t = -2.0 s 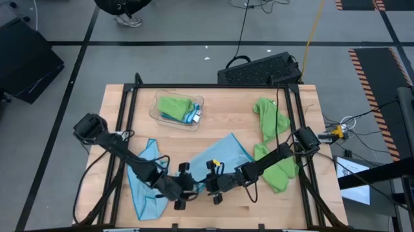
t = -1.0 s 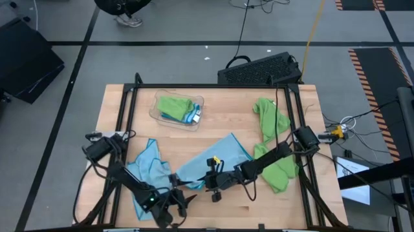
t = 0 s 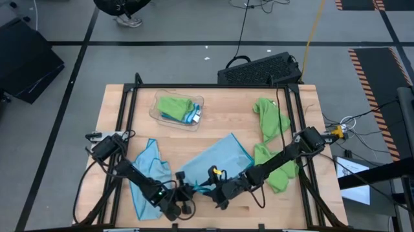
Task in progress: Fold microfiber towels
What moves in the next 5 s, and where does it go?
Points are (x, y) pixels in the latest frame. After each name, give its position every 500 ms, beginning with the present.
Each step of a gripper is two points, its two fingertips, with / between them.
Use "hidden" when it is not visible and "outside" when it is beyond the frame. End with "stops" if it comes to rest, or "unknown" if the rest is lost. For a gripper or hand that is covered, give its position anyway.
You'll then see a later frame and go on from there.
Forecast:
robot's left gripper: (199, 187)/(200, 188) (200, 191)/(200, 192) (200, 192)/(200, 192) (200, 193)/(200, 193) (201, 192)/(201, 193) (201, 192)/(201, 193) (201, 192)/(201, 193) (201, 189)/(201, 190) (198, 188)/(198, 195) (190, 186)/(191, 195) (188, 185)/(188, 189)
robot's right gripper: (203, 192)/(200, 185) (204, 194)/(201, 185) (203, 196)/(200, 188) (201, 194)/(198, 187) (201, 196)/(197, 187) (201, 197)/(198, 188) (201, 196)/(198, 189) (200, 192)/(200, 192) (208, 188)/(207, 187) (217, 192)/(217, 191) (219, 191)/(219, 191)

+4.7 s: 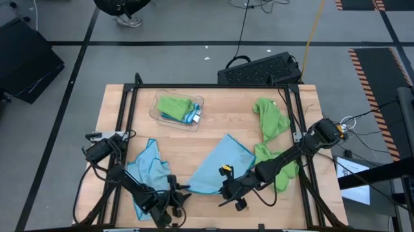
blue microfiber towel: (222, 167) (222, 166) (222, 165) (222, 164) (222, 165) (222, 165) (222, 166) (210, 175) (206, 189) (207, 184) (207, 174)
robot's left gripper: (189, 185)/(190, 192) (188, 185)/(189, 189) (190, 177)/(192, 186) (190, 179)/(191, 184) (191, 183)/(191, 184) (190, 185)/(191, 188) (193, 188)/(193, 189) (188, 185)/(188, 185) (180, 202)/(180, 202) (184, 172)/(184, 172) (187, 137)/(187, 137)
robot's right gripper: (219, 192)/(219, 192) (217, 185)/(217, 185) (218, 181)/(218, 181) (219, 177)/(219, 177) (221, 178)/(221, 178) (222, 178)/(222, 178) (222, 178)/(222, 178) (222, 172)/(222, 172) (229, 180)/(229, 179) (227, 173)/(227, 172) (225, 137)/(225, 136)

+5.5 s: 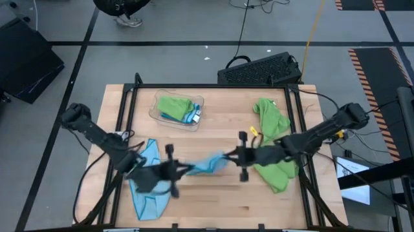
blue microfiber towel: (208, 164) (213, 178) (213, 164) (213, 167) (213, 169) (213, 170) (213, 169) (212, 167) stops
robot's left gripper: (196, 166)/(196, 167) (188, 149)/(188, 149) (193, 147)/(193, 147) (191, 161)/(191, 161) (191, 168)/(191, 168) (193, 177)/(193, 177) (193, 172)/(193, 172) (193, 150)/(193, 150) (193, 148)/(193, 148) (192, 152)/(192, 152) (194, 146)/(194, 147)
robot's right gripper: (222, 157)/(222, 156) (230, 151)/(230, 151) (230, 143)/(230, 143) (232, 161)/(232, 161) (231, 172)/(231, 171) (232, 175)/(232, 175) (229, 178)/(229, 177) (229, 160)/(229, 160) (231, 156)/(231, 156) (228, 149)/(228, 149) (231, 145)/(231, 145)

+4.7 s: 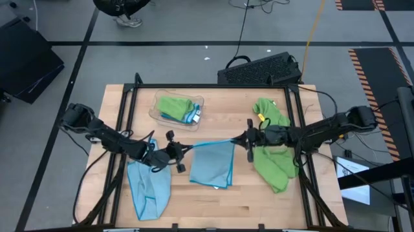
robot's left gripper: (193, 147)/(193, 147) (194, 151)/(194, 151) (191, 158)/(191, 158) (190, 164)/(190, 164) (192, 167)/(192, 167) (192, 168)/(192, 169) (190, 171)/(190, 176) (193, 170)/(193, 178) (193, 175)/(193, 178) (196, 175)/(196, 177) (199, 180)/(199, 186)
robot's right gripper: (230, 140)/(230, 140) (231, 151)/(231, 151) (229, 161)/(229, 161) (229, 166)/(229, 166) (230, 171)/(230, 171) (231, 171)/(230, 170) (232, 175)/(230, 169) (229, 170)/(229, 164) (220, 183)/(220, 181) (222, 185)/(222, 185) (229, 190)/(229, 189)

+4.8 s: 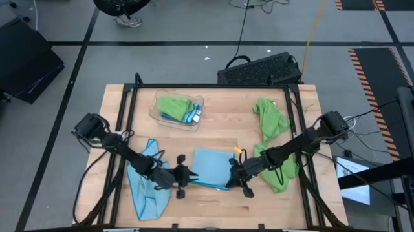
robot's left gripper: (199, 177)/(199, 180) (195, 176)/(194, 187) (192, 176)/(192, 183) (187, 168)/(187, 172) (189, 173)/(189, 177) (205, 181)/(205, 192) (213, 177)/(210, 188) (213, 179)/(210, 188) (213, 184)/(213, 184) stops
robot's right gripper: (226, 188)/(226, 188) (232, 191)/(232, 190) (231, 191)/(231, 191) (231, 191)/(231, 190) (230, 174)/(230, 173) (232, 172)/(232, 171) (234, 173)/(234, 172) (234, 173)/(234, 172) (234, 173)/(234, 172) (230, 184)/(229, 178) (224, 188)/(221, 179)

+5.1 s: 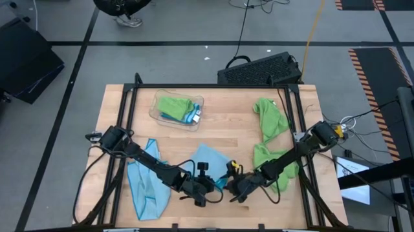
blue microfiber towel: (207, 168) (207, 169) (206, 168) (204, 166) (204, 166) (204, 166) (203, 171) (201, 176) (201, 177) (205, 179) (215, 166)
robot's left gripper: (215, 183)/(215, 184) (215, 185)/(215, 185) (213, 188)/(212, 194) (211, 177)/(211, 189) (210, 170)/(212, 181) (210, 175)/(211, 178) (208, 183)/(208, 184) (203, 189)/(203, 189) (203, 188)/(203, 188) (204, 188)/(204, 189) (213, 163)/(213, 164)
robot's right gripper: (223, 187)/(220, 178) (220, 186)/(219, 181) (216, 182)/(216, 182) (212, 176)/(212, 175) (212, 177)/(212, 177) (212, 178)/(212, 178) (220, 184)/(219, 178) (229, 192)/(226, 184) (226, 190)/(224, 183) (224, 186)/(224, 185) (230, 157)/(230, 156)

